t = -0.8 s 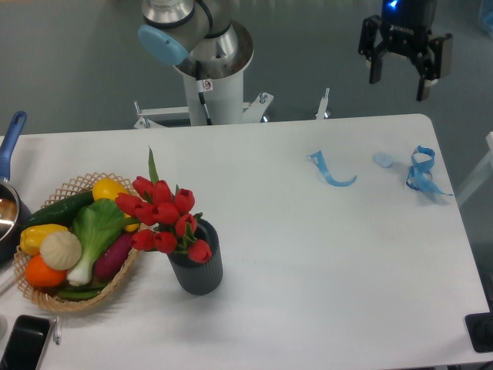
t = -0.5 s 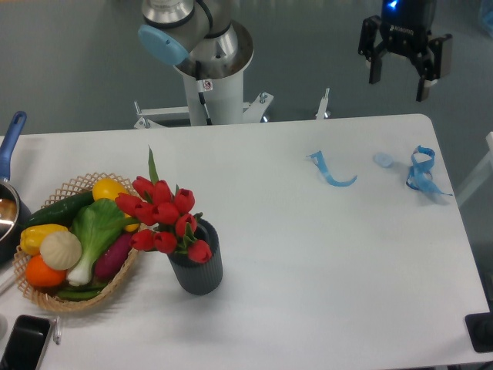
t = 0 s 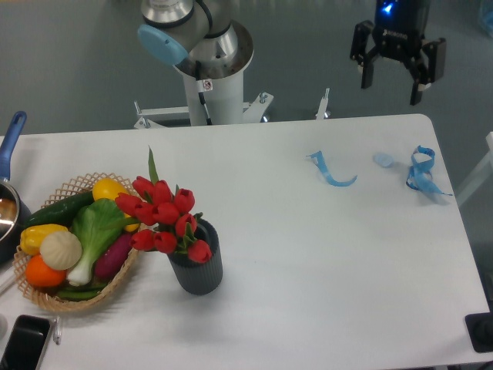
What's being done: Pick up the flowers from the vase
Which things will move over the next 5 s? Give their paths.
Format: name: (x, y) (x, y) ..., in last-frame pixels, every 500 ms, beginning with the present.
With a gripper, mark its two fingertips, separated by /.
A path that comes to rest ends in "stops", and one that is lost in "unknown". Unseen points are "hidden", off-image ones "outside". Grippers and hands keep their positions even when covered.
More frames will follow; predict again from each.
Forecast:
gripper: (411, 103)/(365, 89) (386, 128)/(337, 115) (353, 149)/(306, 133) (320, 172)/(276, 151) (282, 202)/(242, 176) (254, 230)/(218, 200) (224, 239)/(192, 206) (201, 246)/(171, 211) (190, 247)/(167, 219) (183, 243)/(172, 230) (187, 239)/(176, 227)

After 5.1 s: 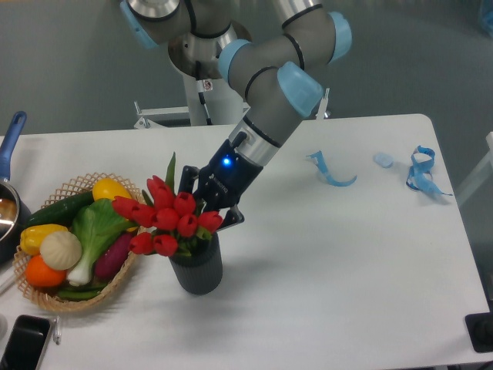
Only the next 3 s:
red tulip bouquet: (170, 220) (177, 206) (179, 184) (184, 163) (264, 141) (349, 139) (393, 150)
gripper: (188, 238)/(177, 225) (195, 226)/(181, 214) (193, 209)/(177, 196) (195, 191)/(177, 177) (246, 169)/(224, 154) (368, 173)/(344, 164) (397, 182)/(375, 175)

